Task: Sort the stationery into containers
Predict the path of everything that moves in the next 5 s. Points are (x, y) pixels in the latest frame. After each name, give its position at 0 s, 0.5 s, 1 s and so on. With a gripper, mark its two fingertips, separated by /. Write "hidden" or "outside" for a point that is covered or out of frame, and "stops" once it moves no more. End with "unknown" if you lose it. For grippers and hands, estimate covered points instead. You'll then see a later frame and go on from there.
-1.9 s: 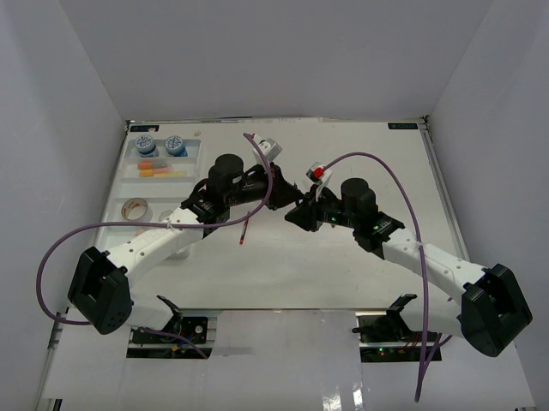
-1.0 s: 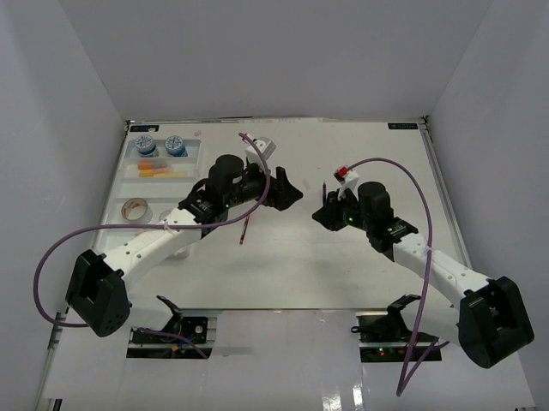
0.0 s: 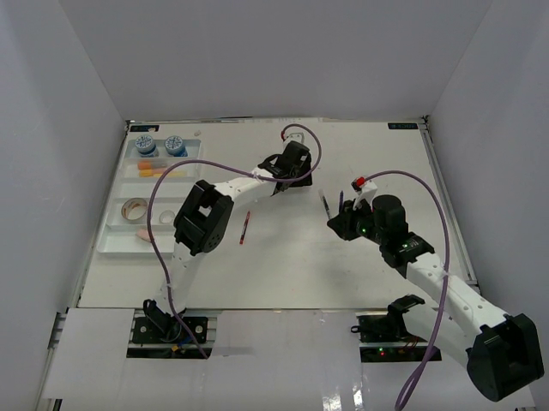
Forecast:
purple pen: (340, 209) (341, 211) (341, 212) (341, 217) (341, 218) (340, 218) (339, 218) (334, 217) (305, 206) (281, 199) (271, 196)
robot's left gripper: (295, 179)/(309, 179) (300, 179)/(310, 179) (303, 187)/(307, 187) (284, 216)/(291, 217) (282, 221)/(291, 222) (285, 221)/(290, 222) (288, 219)/(291, 219) (290, 205)/(294, 206) (273, 153)/(277, 153) (263, 159)/(267, 159) (262, 159)/(266, 159)
robot's right gripper: (328, 222)/(330, 221) (329, 224)/(331, 223) (329, 225)/(331, 225) (330, 230)/(331, 230) (329, 231)/(331, 230) (329, 231)/(331, 230) (330, 231)/(331, 230) (323, 231)/(325, 230) (295, 220)/(297, 219) (267, 214)/(268, 213) (259, 212)/(260, 210)

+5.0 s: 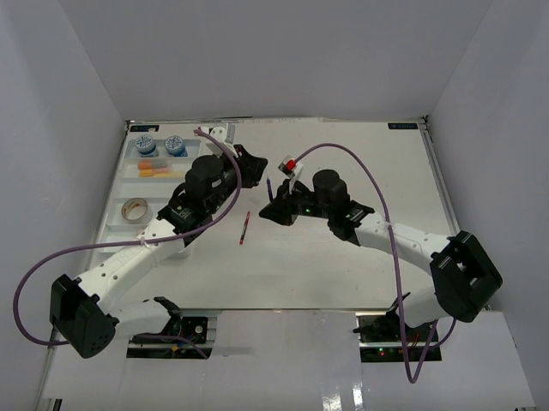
purple pen: (271, 196) (269, 195) (269, 194) (269, 193) (269, 191) (269, 189) (269, 186) (269, 181) (280, 174) (288, 173) (286, 176)
clear pen cap: hidden hidden hidden hidden hidden hidden (265, 159) (266, 158) (278, 154) (285, 153) (280, 156)
robot's left gripper: (262, 159)/(266, 159) (261, 156)/(264, 156) (263, 157)/(266, 157) (263, 159)/(267, 159) (262, 160)/(266, 160) (263, 160)/(266, 160) (263, 160)/(267, 160) (255, 162)/(276, 166) (256, 160)/(277, 168) (268, 139)/(280, 156) (283, 143)/(289, 158)
robot's right gripper: (259, 212)/(260, 211) (257, 211)/(258, 210) (257, 210)/(258, 209) (257, 208)/(258, 207) (257, 207)/(258, 206) (256, 203)/(257, 202) (257, 202)/(258, 201) (255, 197)/(257, 196) (268, 190)/(269, 188) (274, 197)/(275, 195) (272, 196)/(272, 195)

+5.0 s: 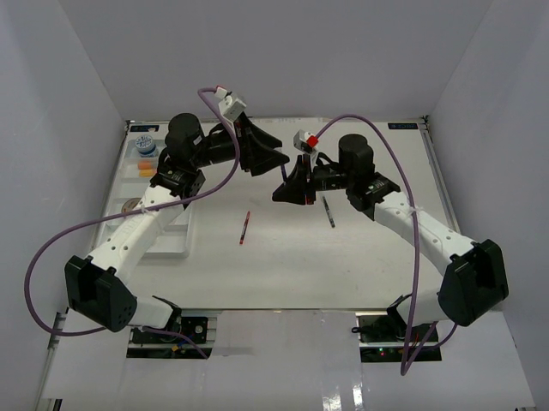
purple pen: (286, 176) (285, 176) (284, 176) (283, 174) (282, 173) (281, 173) (281, 173) (281, 173) (281, 173) (281, 171) (281, 164)
clear pen cap: (280, 156) (280, 157) (279, 155) (276, 152) (275, 151) hidden hidden hidden hidden hidden (272, 148)
robot's left gripper: (282, 143)/(289, 158) (284, 146)/(289, 159) (285, 148)/(289, 157) (287, 157)/(289, 160) (286, 152)/(291, 162) (284, 142)/(289, 150) (285, 143)/(289, 150) (286, 146)/(287, 148) (286, 150)/(287, 152) (283, 145)/(284, 147) (281, 140)/(282, 142)
robot's right gripper: (272, 196)/(272, 194) (272, 197)/(272, 196) (272, 198)/(272, 196) (270, 194)/(270, 192) (270, 194)/(270, 192) (270, 196)/(270, 194) (270, 196)/(270, 194) (270, 196)/(270, 194) (271, 198)/(271, 196) (270, 190)/(270, 188) (271, 184)/(271, 182)

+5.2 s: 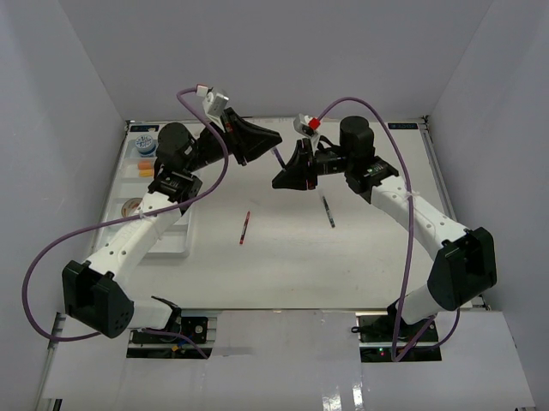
purple pen: (281, 164) (287, 175) (279, 172) (237, 170) (168, 181) (169, 188) (172, 189) hidden hidden hidden hidden
dark green pen: (328, 209) (328, 209) (328, 209) (328, 209) (328, 209) (328, 209) (328, 209) (328, 209) (328, 209) (318, 208) (302, 207)
clear pen cap: (272, 147) (280, 157) (272, 154) (225, 154) (151, 171) (152, 183) (154, 187) hidden hidden hidden hidden
robot's left gripper: (281, 138)/(282, 140) (289, 145)/(290, 147) (285, 141)/(287, 143) (218, 141)/(221, 140) (145, 163)/(146, 161) (145, 177)/(146, 174) (136, 186)/(146, 166) (160, 168)/(178, 153) (205, 195)/(226, 188) (221, 199)/(241, 191) (257, 193)/(274, 185)
robot's right gripper: (272, 183)/(272, 181) (274, 188)/(274, 185) (277, 206)/(278, 190) (290, 218)/(298, 197) (298, 235)/(308, 216) (298, 233)/(309, 215) (303, 228)/(318, 212) (320, 225)/(344, 219) (324, 216)/(337, 214) (328, 218)/(329, 218) (292, 213)/(292, 213)

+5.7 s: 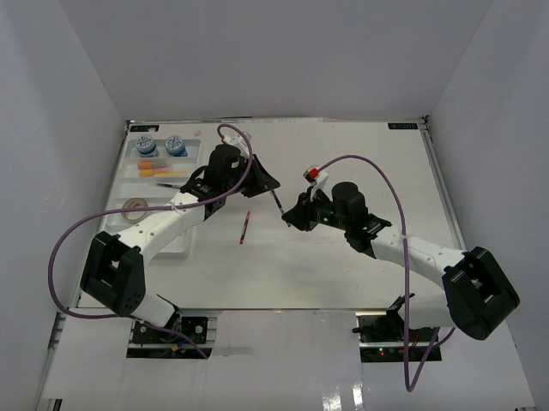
dark green pen: (280, 205) (201, 186) (166, 185) (167, 189) (170, 188) (170, 188) (170, 188) (170, 188) hidden hidden (170, 188)
red pen: (245, 228) (245, 228) (245, 228) (245, 228) (245, 228) (246, 227) (246, 227) hidden (273, 204) (273, 195) (274, 195)
robot's left gripper: (277, 184)/(279, 184) (194, 163)/(196, 161) (143, 175)/(144, 173) (140, 188)/(148, 170) (134, 172)/(151, 153) (160, 183)/(183, 170) (165, 184)/(188, 172) (183, 183)/(203, 171) (231, 184)/(247, 177) (257, 178)/(271, 174) (276, 181)/(279, 180)
robot's right gripper: (281, 216)/(284, 214) (280, 223)/(298, 209) (285, 231)/(303, 217) (287, 233)/(306, 219) (267, 225)/(289, 213) (237, 231)/(256, 221) (248, 231)/(257, 227) (284, 249)/(285, 249) (277, 211)/(278, 210) (275, 202)/(276, 201) (275, 202)/(276, 201)

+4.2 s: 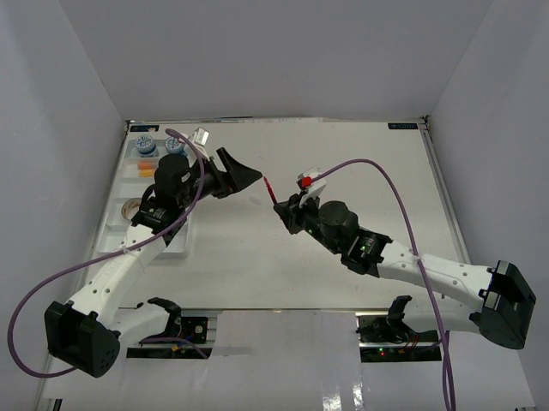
red pen: (272, 195) (274, 194) (275, 195) (281, 195) (285, 192) (286, 191) (288, 193) (290, 193) (302, 200) (312, 204) (316, 210)
robot's left gripper: (245, 179)/(260, 173) (268, 181)/(278, 178) (277, 180)/(279, 180) (283, 175)/(284, 176) (290, 174)/(292, 175) (293, 177)/(294, 178) (296, 179)/(297, 181) (295, 181)/(296, 182) (284, 173)/(299, 185) (251, 175)/(275, 167) (248, 197)/(265, 187)
robot's right gripper: (275, 205)/(277, 204) (275, 202)/(276, 201) (276, 202)/(279, 200) (280, 206)/(298, 194) (274, 212)/(284, 196) (274, 206)/(279, 196) (274, 206)/(278, 199) (276, 203)/(277, 202) (282, 208)/(283, 206) (303, 215)/(304, 214) (306, 224)/(307, 223)

